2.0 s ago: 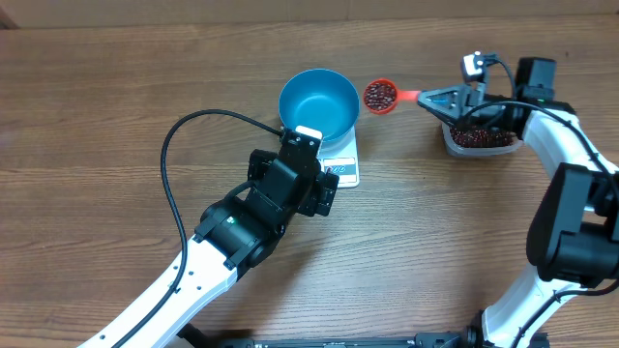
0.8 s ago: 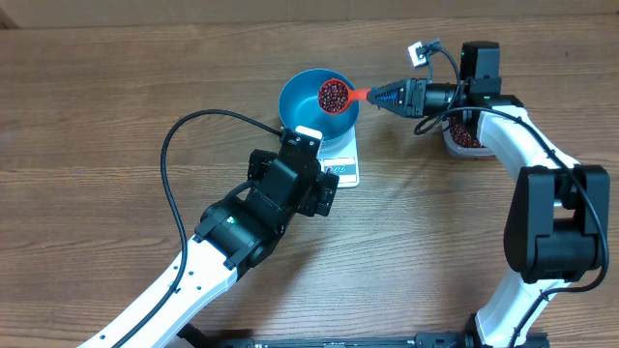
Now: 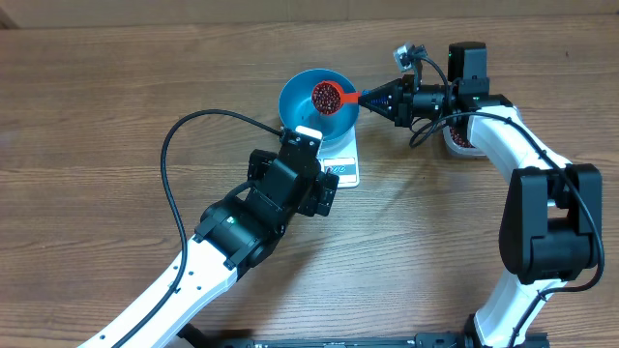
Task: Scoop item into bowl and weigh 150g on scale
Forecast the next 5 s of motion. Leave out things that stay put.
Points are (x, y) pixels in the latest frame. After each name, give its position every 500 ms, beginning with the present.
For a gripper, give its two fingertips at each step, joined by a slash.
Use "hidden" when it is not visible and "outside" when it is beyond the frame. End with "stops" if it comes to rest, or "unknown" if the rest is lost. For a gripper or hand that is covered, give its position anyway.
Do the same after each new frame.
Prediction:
red measuring scoop with blue handle: (337, 97) (337, 96) (338, 94) (337, 92) (337, 89) (336, 82) (402, 37) (504, 70) (510, 109) (510, 118) (499, 128)
robot's right gripper: (362, 99)/(362, 99) (362, 99)/(362, 99) (362, 98)/(362, 98) (362, 95)/(362, 95) (362, 94)/(362, 94) (364, 85)/(364, 85) (432, 51)/(432, 51) (517, 82)/(517, 82) (525, 121)/(525, 121) (522, 122)/(522, 122) (512, 129)/(512, 129)

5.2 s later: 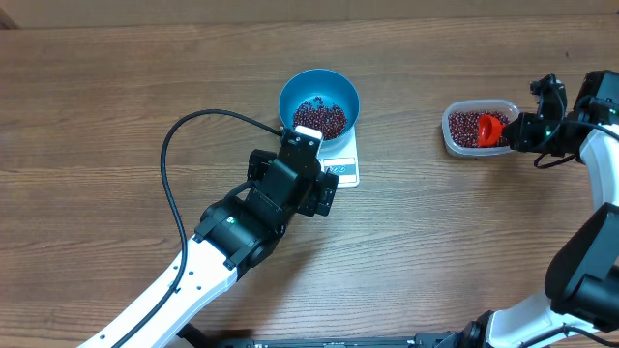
red measuring scoop with blue handle: (494, 131) (487, 130) (481, 129) (477, 129) (474, 129) (474, 129) (477, 129) (478, 129) (488, 125) (488, 120) (466, 115)
robot's right gripper: (506, 133)/(506, 133) (498, 133)/(498, 133) (485, 133)/(485, 133) (476, 139)/(476, 139) (475, 143)/(475, 143) (477, 142)/(477, 142) (486, 144)/(486, 144) (488, 142)/(488, 142) (502, 138)/(502, 138) (503, 135)/(503, 135) (500, 129)/(500, 129)

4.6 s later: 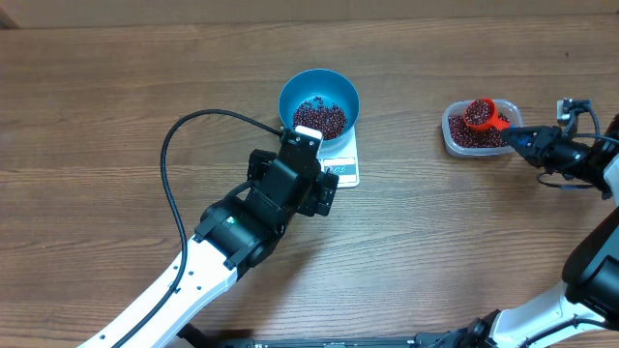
red measuring scoop with blue handle: (487, 119) (460, 114) (433, 109) (401, 104) (352, 100) (336, 92) (334, 89) (333, 89) (336, 84) (337, 83) (340, 73)
robot's right gripper: (503, 134)/(503, 134) (500, 127)/(500, 127) (483, 120)/(483, 120) (421, 120)/(421, 120) (372, 111)/(372, 111) (356, 103)/(356, 103) (357, 102)/(357, 102) (357, 102)/(357, 102) (362, 95)/(362, 95) (363, 94)/(363, 94) (364, 90)/(364, 90)

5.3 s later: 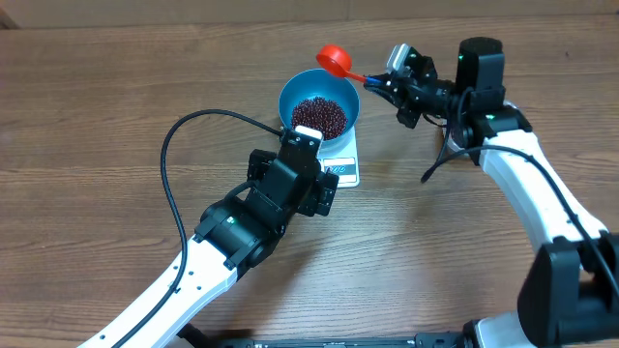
red measuring scoop with blue handle: (342, 66) (385, 90) (468, 83) (497, 111) (504, 121) (497, 123) (488, 126) (480, 129) (473, 130) stops
robot's right gripper: (370, 84)/(370, 84) (412, 106)/(412, 106) (487, 107)/(487, 107) (508, 132)/(508, 132) (505, 135)/(505, 135) (496, 147)/(496, 147) (487, 147)/(487, 147) (476, 146)/(476, 146) (469, 145)/(469, 145) stops

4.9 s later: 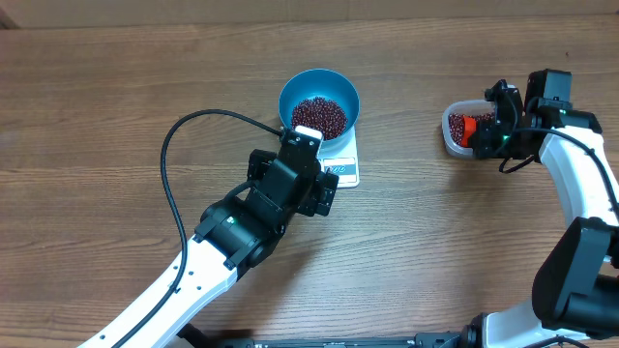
red measuring scoop with blue handle: (471, 130) (473, 130) (471, 130) (470, 130) (470, 130) (474, 129) (478, 129) (484, 124) (490, 119) (491, 113) (484, 106)
robot's right gripper: (471, 142)/(471, 142) (476, 141)/(476, 141) (468, 144)/(468, 144) (471, 143)/(471, 143) (471, 142)/(471, 142) (480, 141)/(480, 141) (486, 142)/(486, 142) (487, 143)/(487, 143) (508, 138)/(508, 138) (506, 129)/(506, 129) (506, 125)/(506, 125)

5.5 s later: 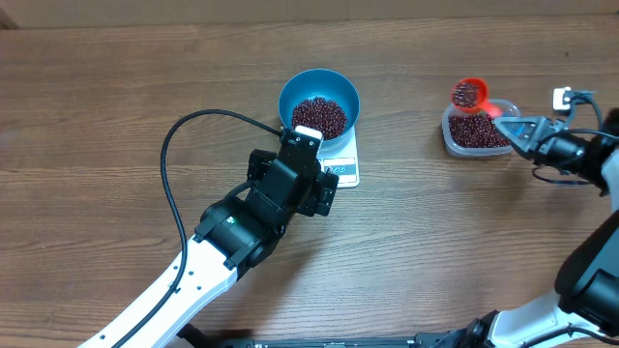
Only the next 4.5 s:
red measuring scoop with blue handle: (477, 100) (410, 103) (369, 106) (353, 107) (341, 106) (347, 96) (347, 93) (345, 94) (339, 97) (334, 99)
robot's right gripper: (491, 123)/(491, 123) (431, 123)/(431, 123) (394, 123)/(394, 123) (374, 121)/(374, 121) (362, 118)/(362, 118) (367, 111)/(367, 111) (368, 109)/(368, 109) (364, 110)/(365, 110) (358, 113)/(358, 113) (359, 113)/(359, 113)

